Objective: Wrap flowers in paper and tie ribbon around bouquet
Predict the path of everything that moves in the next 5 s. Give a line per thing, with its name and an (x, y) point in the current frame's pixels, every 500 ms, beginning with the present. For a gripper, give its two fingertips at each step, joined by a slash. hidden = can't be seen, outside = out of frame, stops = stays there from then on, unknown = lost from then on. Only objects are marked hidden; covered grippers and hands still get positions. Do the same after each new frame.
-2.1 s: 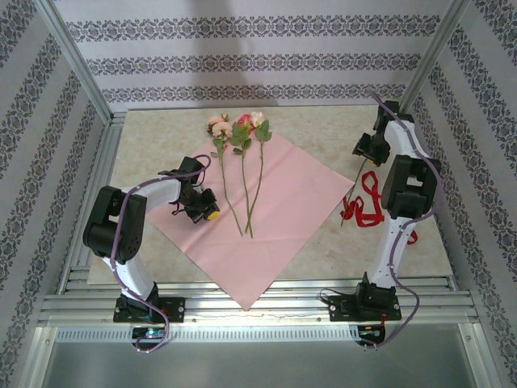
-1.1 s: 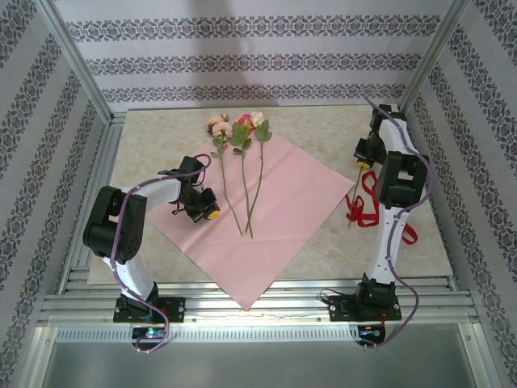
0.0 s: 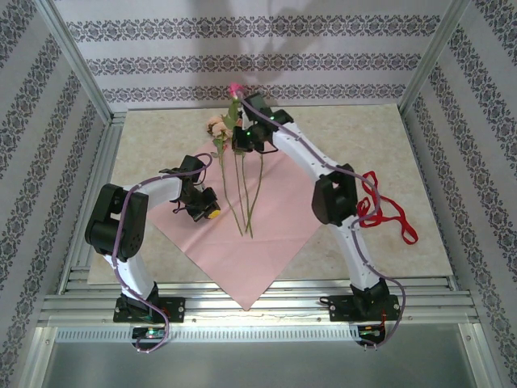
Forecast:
pink and purple wrapping paper: (246, 206) (246, 206) (248, 204) (252, 197) (252, 194) stops
bright pink rose: (237, 151) (238, 167) (239, 166) (242, 162) (243, 159) stops
peach rose: (224, 168) (224, 168) (225, 167) (229, 162) (230, 159) stops
coral red rose: (244, 170) (244, 170) (246, 168) (250, 162) (250, 159) stops
cream rose: (260, 167) (260, 167) (262, 165) (266, 160) (267, 158) stops
robot's left gripper: (217, 213)/(217, 213) (217, 206)/(218, 205) (211, 203)/(211, 203) (217, 196)/(217, 196) (215, 188)/(217, 186) (207, 215)/(207, 215) (206, 212)/(206, 212) (204, 211)/(204, 211) (204, 215)/(204, 215) (201, 207)/(201, 207) (191, 203)/(191, 203)
robot's right gripper: (236, 146)/(237, 146) (246, 156)/(258, 159) (286, 190)/(292, 193) (294, 181)/(299, 184) (295, 170)/(306, 175) (243, 234)/(253, 226) (230, 261)/(239, 246) (241, 249)/(251, 237) (261, 257)/(274, 243) (221, 263)/(232, 246) (218, 261)/(227, 248)

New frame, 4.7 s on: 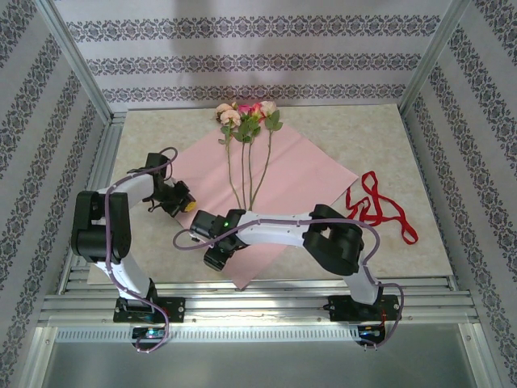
pink and purple wrapping paper: (251, 190) (251, 190) (251, 189) (251, 189) (251, 187) (251, 186) (251, 185) (252, 184) (252, 184) (252, 181) (253, 177)
robot's left gripper: (194, 206)/(194, 205) (188, 197)/(188, 197) (186, 204)/(186, 204) (185, 209)/(185, 209) (184, 208)/(185, 208) (183, 233)/(189, 224) (201, 248)/(207, 237) (208, 238)/(208, 238) (210, 238)/(210, 238) (214, 226)/(214, 226) (213, 220)/(213, 220)
robot's right gripper: (215, 262)/(226, 246) (221, 255)/(226, 248) (216, 259)/(227, 243) (217, 266)/(228, 250) (222, 256)/(227, 249) (222, 251)/(223, 249) (220, 248)/(222, 247) (220, 250)/(227, 244) (250, 229)/(260, 220) (258, 222)/(266, 209) (258, 229)/(265, 215)

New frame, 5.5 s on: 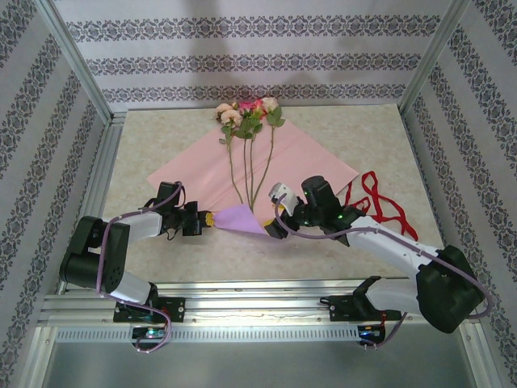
robot's left gripper: (213, 220)/(213, 220) (212, 219)/(212, 219) (206, 206)/(207, 194) (188, 222)/(194, 208) (187, 227)/(194, 215) (192, 228)/(200, 215) (193, 228)/(199, 214) (193, 226)/(199, 213) (196, 237)/(199, 222) (201, 233)/(203, 215) (209, 231)/(210, 213)
robot's right gripper: (263, 225)/(272, 208) (251, 233)/(259, 218) (245, 208)/(245, 208) (242, 195)/(242, 194) (245, 181)/(245, 181) (250, 180)/(250, 179) (255, 182)/(255, 182) (257, 177)/(257, 177) (258, 182)/(258, 182) stops

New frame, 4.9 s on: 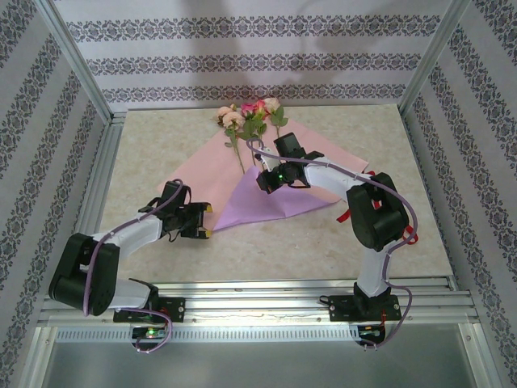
robot's left gripper: (210, 230)/(211, 212) (209, 231)/(211, 211) (213, 239)/(215, 223) (210, 230)/(210, 229) (196, 229)/(199, 215) (209, 234)/(216, 219) (209, 233)/(217, 217) (211, 224)/(217, 210) (209, 227)/(213, 219) (209, 226)/(210, 223) (208, 212)/(208, 212)

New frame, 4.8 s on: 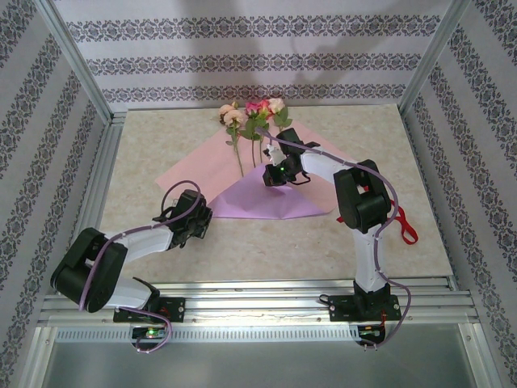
robot's left gripper: (208, 215)/(209, 215) (208, 211)/(208, 211) (208, 212)/(208, 212) (208, 214)/(208, 214) (208, 213)/(208, 213) (207, 214)/(207, 214) (205, 225)/(209, 211) (212, 218)/(212, 218) (208, 213)/(208, 212) stops
robot's right gripper: (266, 183)/(266, 183) (272, 173)/(283, 176) (262, 195)/(277, 207) (239, 218)/(247, 229) (226, 212)/(228, 220) (228, 212)/(228, 212) (227, 211)/(227, 211) (227, 210)/(227, 213) (232, 210)/(233, 214) (246, 208)/(248, 213) (253, 207)/(255, 214)

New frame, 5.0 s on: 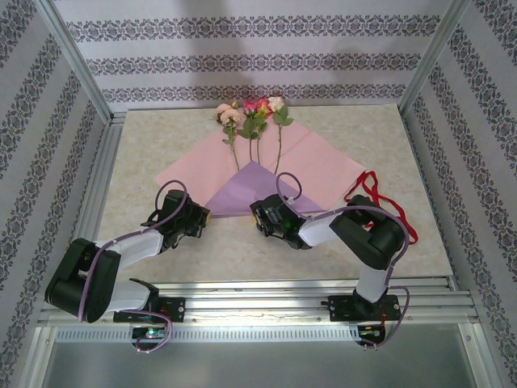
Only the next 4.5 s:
pink and purple wrapping paper: (259, 169) (259, 170) (260, 170) (261, 170) (265, 170) (273, 169) (280, 171) (287, 172) (291, 173) (291, 173)
bright pink rose: (250, 153) (250, 153) (250, 153) (250, 154) (250, 154) (251, 154) (255, 156) (259, 159) stops
peach rose: (235, 154) (235, 154) (234, 155) (234, 155) (234, 155) (236, 156) (242, 157) (248, 159) stops
coral red rose: (258, 152) (258, 152) (258, 153) (258, 154) (258, 154) (259, 154) (263, 155) (267, 157) stops
robot's left gripper: (208, 213)/(208, 213) (207, 213)/(207, 213) (207, 215)/(207, 215) (220, 206)/(220, 206) (221, 204)/(221, 204) (242, 205)/(242, 205) (260, 213)/(260, 213) (264, 219)/(264, 219) stops
robot's right gripper: (253, 207)/(255, 214) (247, 207)/(250, 211) (233, 214)/(234, 215) (233, 214)/(234, 215) (235, 210)/(239, 213) (247, 212)/(247, 212) (270, 206)/(273, 210) (293, 177)/(300, 190) (273, 178)/(282, 190) (280, 196)/(280, 196)

